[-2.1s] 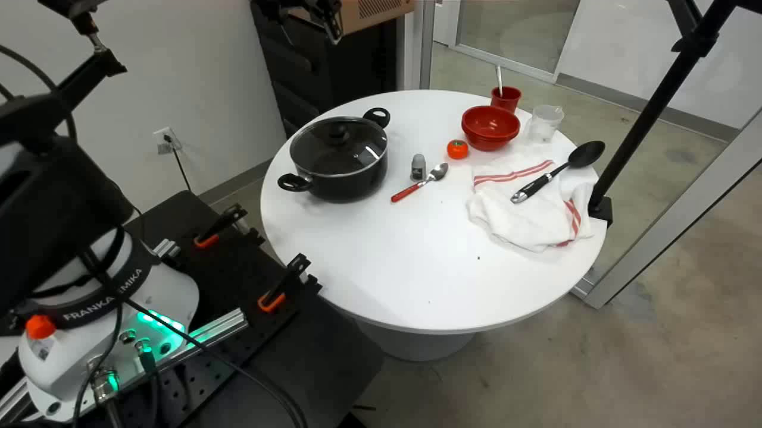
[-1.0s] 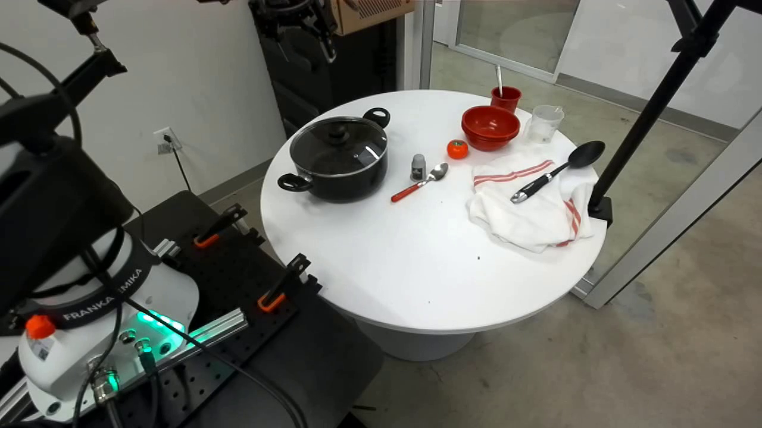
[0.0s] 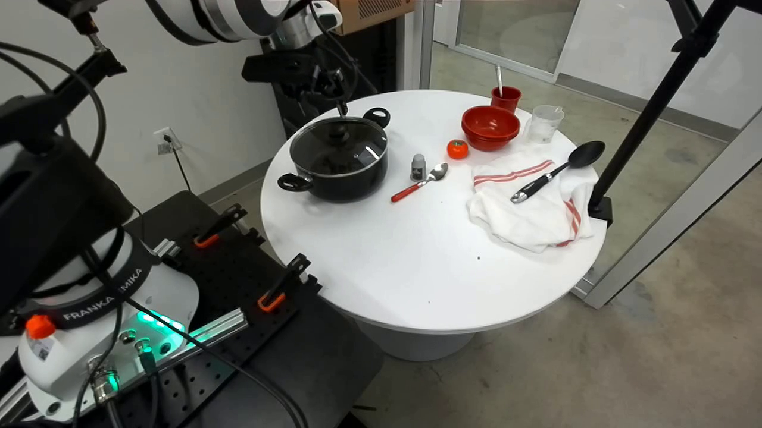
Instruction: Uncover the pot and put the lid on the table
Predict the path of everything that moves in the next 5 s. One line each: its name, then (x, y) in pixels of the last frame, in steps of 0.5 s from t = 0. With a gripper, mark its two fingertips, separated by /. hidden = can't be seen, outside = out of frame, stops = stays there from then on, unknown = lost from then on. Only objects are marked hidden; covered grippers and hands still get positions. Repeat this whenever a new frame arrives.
gripper: (343, 113)/(310, 111) (353, 127)/(321, 125) (348, 126)/(320, 124) (350, 131)/(327, 130) (349, 134)/(325, 131) (337, 131)/(327, 131) (329, 122)/(321, 121) (337, 123)/(313, 120) (345, 124)/(315, 120) (352, 123)/(322, 119) (353, 130)/(332, 128)

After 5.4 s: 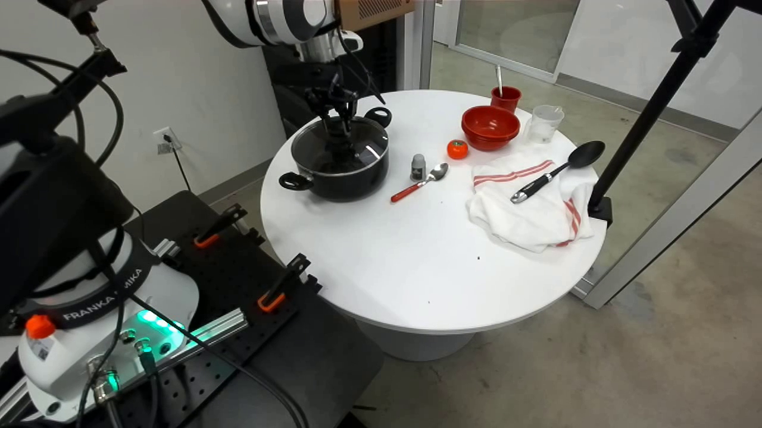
glass pot lid with black knob: (339, 145) (338, 129) (351, 105) (404, 107) (424, 157) (429, 214) (431, 245) (424, 244) (414, 235) (414, 239) (417, 246)
gripper: (347, 131)/(332, 129) (346, 116)/(330, 115) (356, 86)/(340, 85) (411, 88)/(394, 86) (437, 137)/(419, 133) (437, 198)/(420, 190) (445, 235)/(428, 224) (419, 222)/(403, 211) (421, 221)/(405, 210) (415, 230)/(399, 220) (420, 235)/(403, 226)

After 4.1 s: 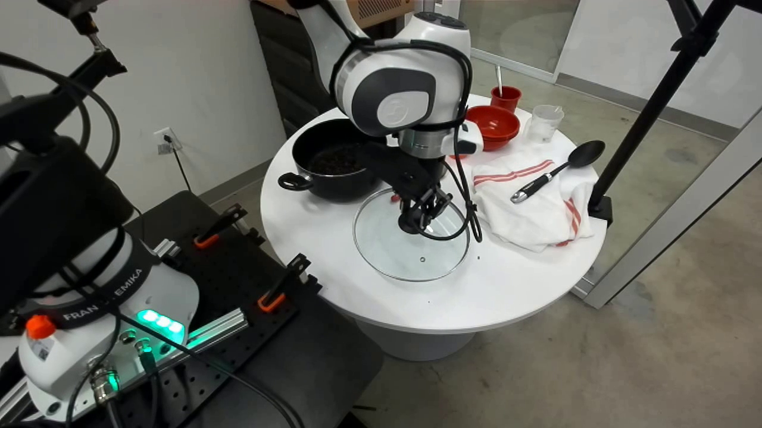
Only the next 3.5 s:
glass pot lid with black knob: (412, 233) (415, 241) (418, 248) (421, 254) stops
gripper: (423, 224)/(407, 212) (413, 232)/(396, 222) (425, 236)/(407, 227) (433, 241)/(415, 234) (434, 246)/(414, 239) (437, 241)/(402, 228) (427, 183)/(391, 175) (389, 129)/(353, 130)

